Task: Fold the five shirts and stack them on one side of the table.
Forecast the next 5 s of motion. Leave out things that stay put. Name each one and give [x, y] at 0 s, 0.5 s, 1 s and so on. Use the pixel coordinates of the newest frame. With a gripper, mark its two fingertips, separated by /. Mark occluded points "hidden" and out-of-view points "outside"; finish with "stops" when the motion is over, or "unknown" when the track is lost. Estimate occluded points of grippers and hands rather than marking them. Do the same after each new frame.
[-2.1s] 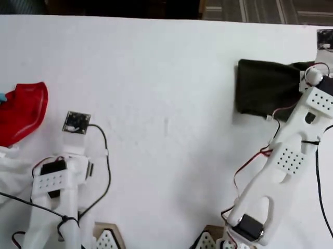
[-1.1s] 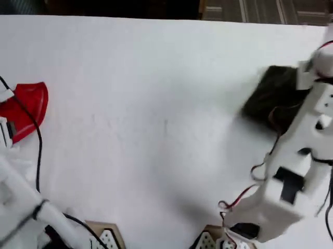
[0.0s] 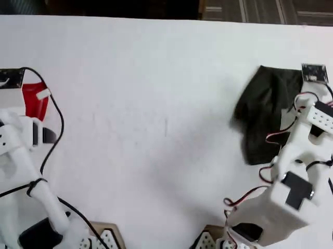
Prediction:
dark green printed T-shirt: [276, 112] [276, 111] [277, 111] [278, 110] [280, 110] [280, 109] [275, 105] [267, 101] [208, 109] [189, 112] [184, 114]
left gripper: [56, 136]/[21, 136] [58, 138]/[22, 138] [60, 140]/[25, 140] [62, 143]/[28, 142] [62, 140]/[29, 140] [63, 139]/[29, 139] [63, 139]/[29, 139] [63, 139]/[29, 139] [55, 141]/[22, 141] [71, 135]/[46, 131] [94, 128]/[78, 117]
right gripper: [287, 117]/[306, 125] [288, 118]/[306, 125] [298, 106]/[315, 114] [308, 94]/[324, 103] [307, 109]/[319, 117] [313, 108]/[319, 112] [300, 97]/[305, 100] [273, 84]/[279, 86] [188, 97]/[194, 95] [189, 97]/[199, 94] [215, 93]/[231, 89]

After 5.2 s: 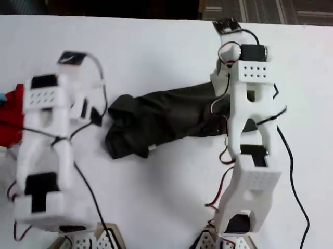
dark green printed T-shirt: [182, 115] [182, 115] [181, 117] [180, 120] [184, 127] [191, 126] [195, 126] stops
left gripper: [104, 125]/[91, 112] [131, 117]/[122, 106] [110, 113]/[101, 101] [89, 108]/[80, 96] [74, 107]/[66, 93] [111, 139]/[108, 121] [131, 150]/[128, 132] [128, 138]/[121, 125] [126, 143]/[123, 131] [123, 148]/[123, 139] [120, 143]/[119, 138]
right gripper: [225, 92]/[243, 87] [226, 105]/[242, 98] [233, 108]/[245, 103] [240, 111]/[248, 107] [246, 131]/[252, 129] [249, 131]/[255, 129] [251, 131]/[257, 130] [251, 132]/[257, 131] stops

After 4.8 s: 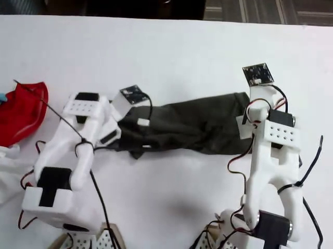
dark green printed T-shirt: [195, 127] [194, 127] [194, 127] [182, 131] [170, 135] [164, 136] [164, 136] [164, 136] [167, 136] [169, 134] [170, 136]
left gripper: [121, 146]/[120, 141] [119, 138]/[117, 133] [116, 129]/[115, 124] [89, 125]/[87, 121] [68, 128]/[66, 123] [61, 133]/[59, 128] [61, 133]/[59, 128] [61, 133]/[59, 128] [62, 132]/[60, 127] [61, 119]/[58, 114] [72, 130]/[70, 126]
right gripper: [251, 134]/[257, 133] [251, 134]/[257, 133] [251, 134]/[257, 133] [241, 137]/[251, 133] [226, 142]/[241, 136] [212, 148]/[231, 140] [205, 142]/[222, 133] [208, 142]/[215, 137] [213, 127]/[219, 124] [218, 122]/[223, 120] [215, 139]/[223, 135]

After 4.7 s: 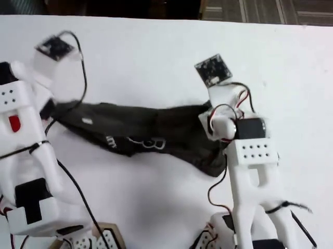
left gripper: [59, 114]/[57, 109] [81, 142]/[79, 137] [81, 142]/[79, 137] [80, 139]/[78, 134] [68, 116]/[66, 110] [66, 111]/[64, 106] [70, 118]/[68, 113] stops
right gripper: [219, 127]/[224, 124] [213, 147]/[222, 143] [212, 148]/[219, 144] [212, 141]/[218, 138] [220, 119]/[226, 117] [217, 121]/[224, 118] [212, 130]/[225, 125] [211, 131]/[228, 124] [209, 134]/[219, 129] [211, 129]/[218, 125] [208, 144]/[221, 137]

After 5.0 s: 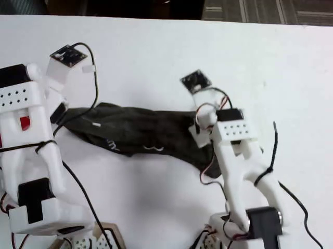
right gripper: [208, 144]/[221, 137] [208, 162]/[226, 151] [213, 152]/[231, 144] [209, 156]/[227, 146] [205, 160]/[222, 148] [201, 165]/[218, 153] [198, 169]/[214, 157] [197, 171]/[210, 161] [198, 171]/[207, 164] [201, 167]/[208, 161] [203, 163]/[210, 158]

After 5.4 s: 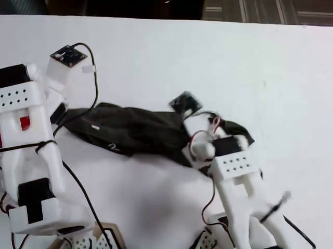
dark green printed T-shirt: [167, 138] [169, 132] [171, 122] [170, 122] [170, 140] [170, 144] [169, 142] stops
left gripper: [71, 119]/[69, 115] [66, 113]/[64, 109] [49, 98]/[44, 93] [33, 93]/[26, 89] [83, 130]/[78, 126] [95, 135]/[87, 133] [112, 143]/[94, 133] [112, 156]/[103, 140] [110, 152]/[104, 142] [104, 143]/[100, 139] [100, 130]/[96, 127]
right gripper: [206, 159]/[211, 156] [232, 125]/[238, 121] [253, 83]/[260, 81] [274, 57]/[281, 56] [247, 97]/[253, 94] [241, 108]/[248, 105] [241, 108]/[248, 105] [241, 108]/[248, 105] [241, 108]/[248, 105] [242, 107]/[249, 104] [244, 103]/[251, 100]

